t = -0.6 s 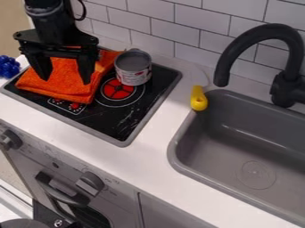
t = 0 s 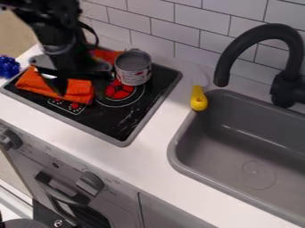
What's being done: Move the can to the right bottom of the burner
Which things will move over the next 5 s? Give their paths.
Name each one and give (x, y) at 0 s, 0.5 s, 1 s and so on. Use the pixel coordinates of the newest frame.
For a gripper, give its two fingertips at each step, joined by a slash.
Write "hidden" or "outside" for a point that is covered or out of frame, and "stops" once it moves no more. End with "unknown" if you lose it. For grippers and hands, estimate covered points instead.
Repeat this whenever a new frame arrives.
gray tin can: (133, 68) (133, 68) (133, 68) (133, 68) (133, 68) (133, 68) (131, 69) (125, 76) (119, 88) (114, 101) (109, 110)
black robot gripper: (62, 95)/(100, 98) (80, 73)/(115, 76) (97, 51)/(131, 55) (106, 45)/(138, 47) (116, 40)/(147, 42) (124, 45)/(152, 50) (125, 51)/(152, 58) (119, 60)/(146, 68) (113, 72)/(142, 80) (108, 86)/(139, 94) (102, 86)/(135, 93)

